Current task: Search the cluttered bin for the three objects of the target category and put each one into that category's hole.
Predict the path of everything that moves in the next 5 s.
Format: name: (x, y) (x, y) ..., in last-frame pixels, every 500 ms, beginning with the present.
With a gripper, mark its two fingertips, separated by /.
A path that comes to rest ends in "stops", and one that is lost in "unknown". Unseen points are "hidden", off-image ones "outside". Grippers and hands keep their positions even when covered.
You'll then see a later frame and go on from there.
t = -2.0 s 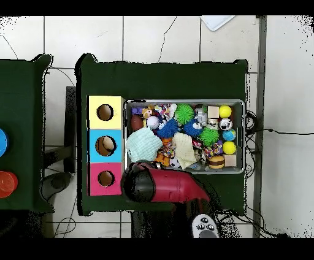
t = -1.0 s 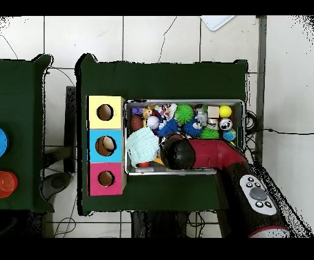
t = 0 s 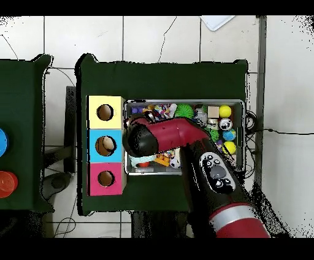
gripper: (135, 115)/(144, 112) (129, 106)/(138, 102) (135, 104)/(143, 100) (140, 102)/(148, 98) (148, 103)/(156, 99) (150, 113)/(158, 110) (150, 112)/(159, 110) (152, 110)/(161, 108) (156, 109)/(156, 109) (155, 109)/(155, 109) (146, 128)/(146, 128)

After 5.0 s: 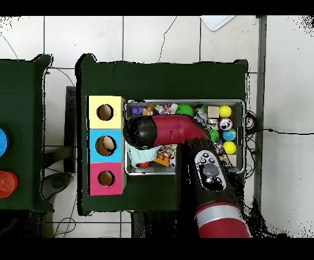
gripper: (146, 128)/(146, 128) (145, 129)/(145, 129) (141, 120)/(150, 117) (138, 121)/(147, 118) (137, 119)/(146, 116) (141, 114)/(149, 111) (145, 112)/(153, 108) (151, 109)/(159, 105) (157, 108)/(165, 105) (157, 109)/(165, 107) (152, 111)/(161, 109)

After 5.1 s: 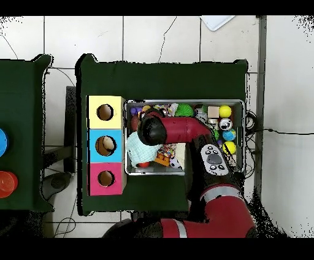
small brown plush toy: (148, 112) (148, 112) (148, 112) (148, 113) (146, 114) hidden hidden (117, 143) (113, 164) (101, 192) (105, 200)
gripper: (150, 111)/(159, 109) (144, 112)/(153, 110) (142, 113)/(150, 111) (144, 113)/(147, 112) (142, 115)/(146, 114) (127, 127)/(131, 126) (120, 130)/(124, 129) (119, 138)/(124, 137) (110, 166)/(114, 165) (94, 196)/(98, 194) (104, 197)/(108, 196)

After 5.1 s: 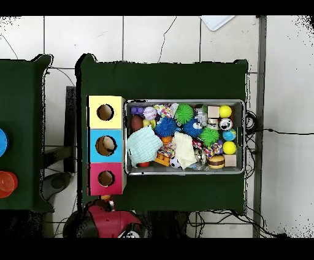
small brown plush toy: (106, 201) (111, 202) (109, 202) (107, 201) (108, 198) (109, 191) (106, 171) (107, 155) (115, 155) (115, 162) (111, 170)
gripper: (105, 198)/(109, 197) (109, 202)/(112, 201) (108, 201)/(111, 201) (105, 205)/(109, 204) (107, 197)/(111, 196) (108, 195)/(111, 195) (105, 171)/(109, 171) (105, 154)/(109, 154) (115, 153)/(118, 153) (115, 161)/(118, 161) (109, 171)/(112, 171)

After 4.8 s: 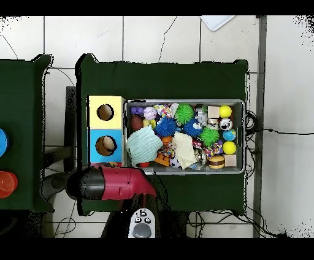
small brown plush toy: (113, 168) (109, 172) (109, 175) (109, 175) (109, 174) (109, 174) (109, 173) (109, 175) hidden hidden hidden
gripper: (111, 168)/(114, 168) (106, 172)/(110, 172) (104, 177)/(112, 176) (104, 177)/(112, 177) (102, 176)/(111, 176) (103, 176)/(112, 176) (104, 176)/(112, 176) (106, 174)/(114, 173) (109, 174)/(112, 174) (110, 175)/(112, 174) (108, 179)/(109, 179)

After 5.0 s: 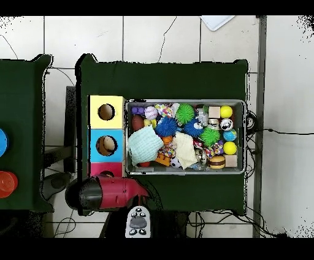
gripper: (109, 178)/(110, 177) (101, 178)/(111, 177) (100, 178)/(110, 177) (103, 177)/(114, 176) (133, 169)/(143, 169) (171, 153)/(181, 152) (184, 132)/(194, 130) (184, 114)/(194, 111) (186, 98)/(195, 94) (187, 88)/(197, 84) (187, 86)/(197, 82)

